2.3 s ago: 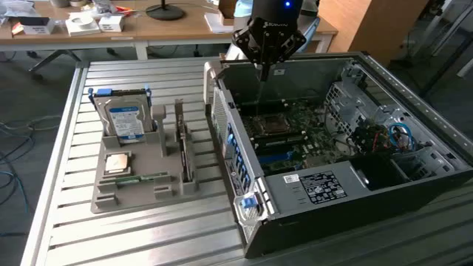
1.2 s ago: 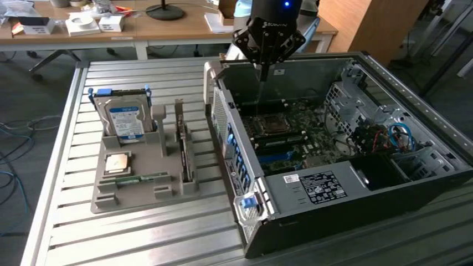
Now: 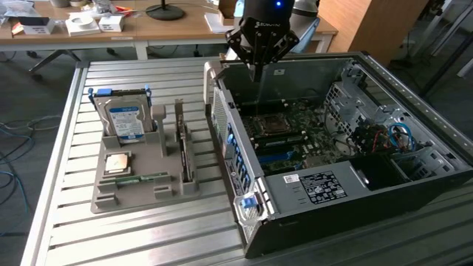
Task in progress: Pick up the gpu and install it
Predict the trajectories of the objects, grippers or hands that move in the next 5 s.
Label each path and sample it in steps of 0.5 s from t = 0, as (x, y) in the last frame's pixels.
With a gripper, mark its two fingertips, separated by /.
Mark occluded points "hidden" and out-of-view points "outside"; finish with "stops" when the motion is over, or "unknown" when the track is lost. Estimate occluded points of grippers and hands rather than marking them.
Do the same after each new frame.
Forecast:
black two-finger gripper: (255, 81)/(259, 81) (253, 81)/(256, 81) (250, 81)/(254, 81) (247, 82)/(251, 82) (244, 82)/(248, 82) (241, 82)/(244, 82) (236, 83)/(240, 83) (232, 83)/(235, 83) (227, 83)/(230, 83) (220, 84)/(224, 84) (211, 85)/(215, 85)

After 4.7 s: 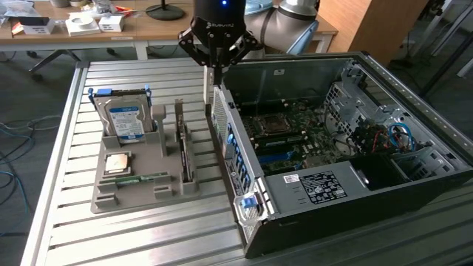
black two-finger gripper: (216, 84)/(220, 84) (208, 85)/(212, 85) (201, 85)/(205, 85) (194, 86)/(199, 86) (191, 86)/(195, 86) (187, 86)/(192, 86) (184, 87)/(188, 87) (180, 87)/(185, 87) (178, 87)/(182, 87) stops

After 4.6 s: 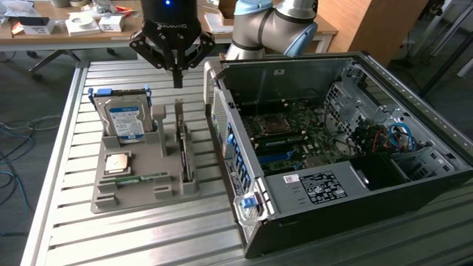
black two-finger gripper: (176, 87)/(180, 87) (176, 88)/(181, 88) (176, 89)/(181, 89) (177, 90)/(181, 90) (177, 92)/(181, 92) (177, 94)/(181, 94) (177, 96)/(182, 96) (177, 96)/(182, 96) (176, 96)/(183, 96) (174, 96)/(185, 96) (171, 96)/(188, 95)

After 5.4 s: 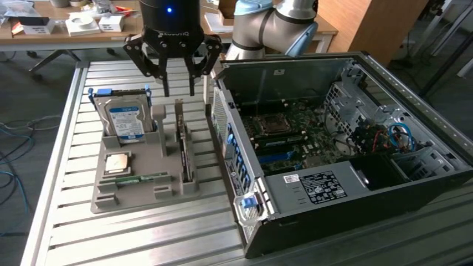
black two-finger gripper: (167, 96)/(192, 95) (167, 96)/(192, 95) (167, 97)/(192, 95) (167, 99)/(192, 97) (167, 101)/(192, 99) (168, 103)/(192, 101) stops

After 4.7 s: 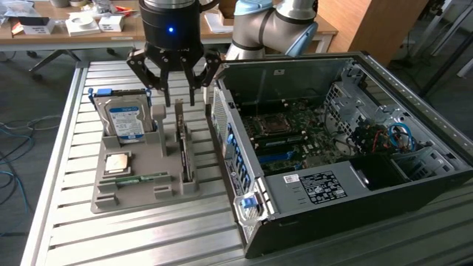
black two-finger gripper: (168, 106)/(192, 105) (168, 106)/(192, 105) (168, 107)/(192, 105) (169, 107)/(192, 106) (169, 109)/(192, 107) (169, 110)/(192, 109) (169, 111)/(192, 110) (169, 113)/(192, 112) (169, 115)/(193, 114) stops

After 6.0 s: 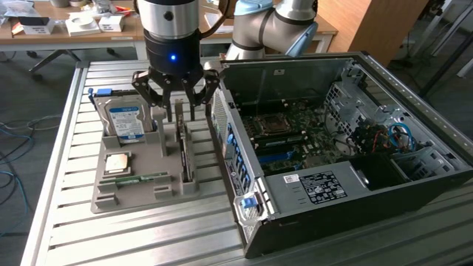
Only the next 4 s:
black two-finger gripper: (170, 121)/(193, 120) (169, 121)/(191, 120) (168, 121)/(191, 120) (168, 122)/(191, 121) (169, 124)/(191, 122) (169, 126)/(191, 125) (169, 128)/(191, 127) (169, 130)/(191, 129) (169, 132)/(191, 131)

